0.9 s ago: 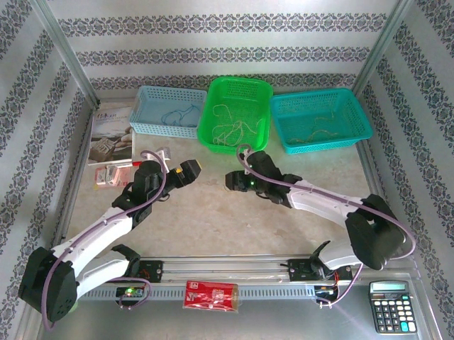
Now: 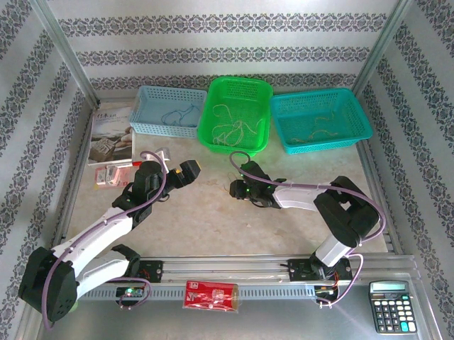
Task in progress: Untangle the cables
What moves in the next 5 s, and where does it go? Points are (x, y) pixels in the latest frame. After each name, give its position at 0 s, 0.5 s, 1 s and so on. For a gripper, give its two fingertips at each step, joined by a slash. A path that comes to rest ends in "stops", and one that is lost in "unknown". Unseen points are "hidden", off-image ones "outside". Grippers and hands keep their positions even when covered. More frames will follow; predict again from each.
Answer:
thin yellow cable: (231, 185) (231, 185) (231, 181) (228, 165) (226, 170) (220, 175) (217, 175) (220, 172) (225, 161) stops
robot's left gripper: (180, 171)/(198, 164) (180, 172)/(198, 165) (184, 172)/(201, 166) (201, 173)/(212, 170) (205, 165)/(215, 163) (212, 165)/(219, 164) (217, 164)/(217, 164) (222, 157)/(222, 157) (223, 153)/(223, 153) stops
robot's right gripper: (233, 189)/(240, 190) (236, 188)/(239, 189) (236, 180)/(236, 180) (240, 164)/(241, 164) (238, 168)/(238, 168) (230, 171)/(230, 171) (228, 174)/(228, 174) (234, 177)/(234, 177) (235, 175)/(236, 175) (236, 162)/(245, 163) (228, 160)/(238, 162)

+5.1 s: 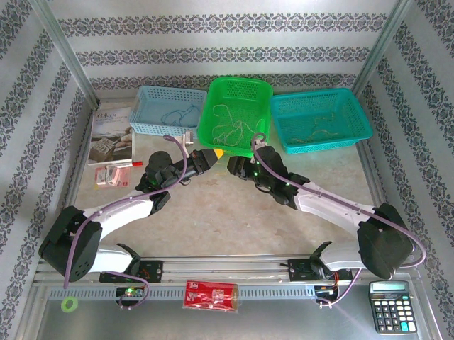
thin yellow cable: (225, 161) (234, 156) (244, 151) (256, 144) (275, 131) (295, 119) (306, 114) (305, 121) (304, 128) (304, 132) (304, 132)
robot's left gripper: (222, 152)/(222, 152) (222, 152)/(222, 152) (223, 153)/(224, 153) (223, 153)/(224, 152) (215, 154)/(220, 153) (204, 156)/(216, 157) (202, 157)/(215, 157) (191, 160)/(207, 160) (141, 155)/(169, 154) (121, 162)/(148, 159) (134, 164)/(159, 164)
robot's right gripper: (230, 161)/(239, 163) (233, 159)/(236, 160) (250, 156)/(250, 156) (270, 134)/(270, 134) (305, 103)/(305, 103) (322, 102)/(322, 102) (311, 94)/(323, 103) (282, 112)/(303, 122) (284, 137)/(309, 141) (293, 156)/(320, 157) (294, 160)/(320, 161)

